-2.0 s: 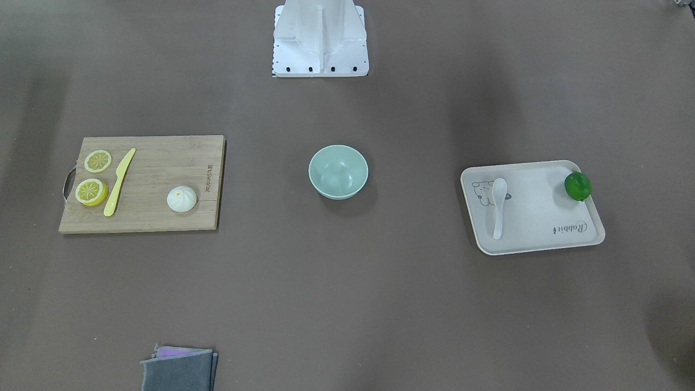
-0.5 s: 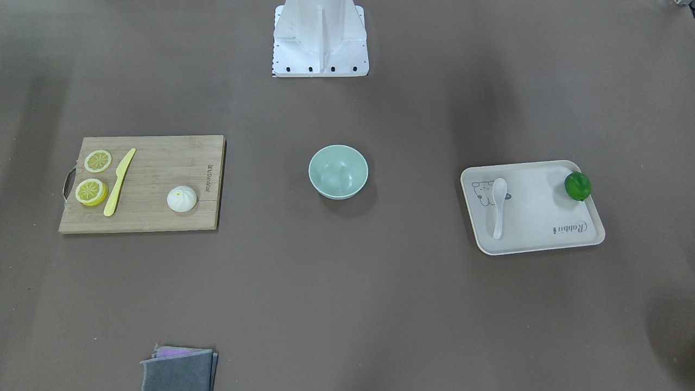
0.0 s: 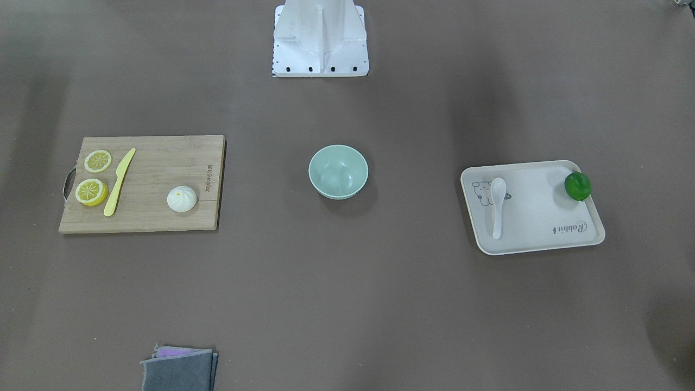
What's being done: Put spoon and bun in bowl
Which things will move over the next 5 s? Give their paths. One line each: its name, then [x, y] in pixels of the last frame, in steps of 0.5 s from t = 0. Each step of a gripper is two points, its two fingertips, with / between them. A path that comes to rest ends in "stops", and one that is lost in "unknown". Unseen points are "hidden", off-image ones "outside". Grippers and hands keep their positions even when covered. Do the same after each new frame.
robot's left gripper: outside outside outside outside outside outside/[671, 150] [590, 197]/[549, 184] [537, 205]/[497, 194] [527, 208]/[489, 199] [522, 214]/[485, 206] [515, 215]/[487, 208]
robot's right gripper: outside outside outside outside outside outside outside outside outside [23, 140]/outside [35, 142]/outside

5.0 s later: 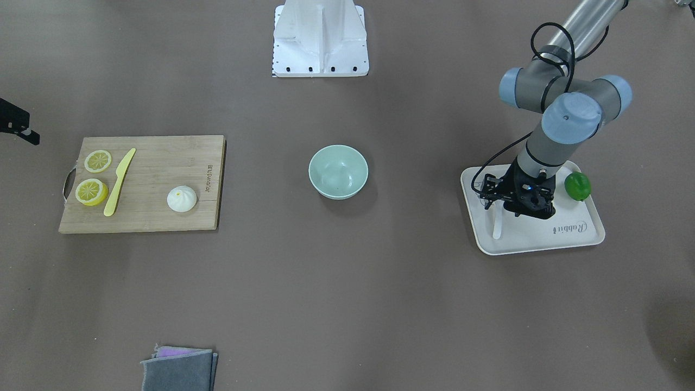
white ceramic spoon: [498, 203] [498, 203] [497, 203] [473, 198] [401, 183] [385, 178] [369, 173] [358, 171] [352, 171] [348, 173] [345, 176]
white steamed bun: [181, 199] [181, 199] [181, 199] [181, 199] [181, 199] [181, 199] [181, 199] [180, 198] [176, 197] [183, 194] [214, 185]
robot's left gripper: [514, 215]/[487, 208] [507, 218]/[486, 213] [507, 215]/[500, 213] [473, 208]/[466, 208] [390, 187]/[383, 186] [366, 178]/[359, 177] [362, 176]/[355, 175] [362, 176]/[356, 175] [357, 173]/[351, 173] [348, 180]/[341, 179] [355, 188]/[333, 185]
robot's right gripper: [36, 142]/outside [45, 143]/outside [50, 145]/[5, 159] [93, 154]/[47, 161] [150, 163]/[108, 166] [180, 182]/[138, 184] [200, 203]/[160, 204] [195, 204]/[168, 205] [183, 203]/[174, 203] [178, 198]/[170, 199] [182, 191]/[176, 191]

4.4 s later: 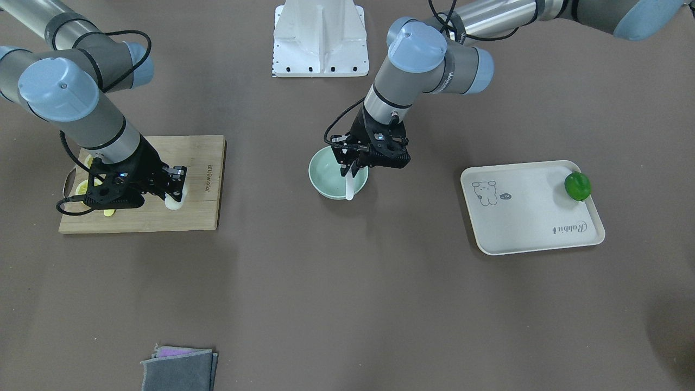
white steamed bun: [174, 197] [204, 187] [235, 178] [267, 171] [303, 168] [334, 167] [329, 174] [326, 180] stops
robot's left gripper: [350, 177]/[343, 176] [350, 186]/[335, 184] [382, 192]/[343, 188] [483, 200]/[437, 196] [580, 214]/[528, 210] [603, 223]/[550, 221] [604, 227]/[550, 222] [607, 225]/[554, 219] [680, 194]/[625, 188] outside outside
robot's right gripper: [179, 200]/[170, 201] [179, 193]/[173, 193] [212, 185]/[205, 185] [275, 172]/[269, 172] [322, 169]/[316, 169] [343, 168]/[331, 168] [350, 171]/[313, 172] [268, 187]/[224, 190] [79, 215]/[22, 223] outside outside

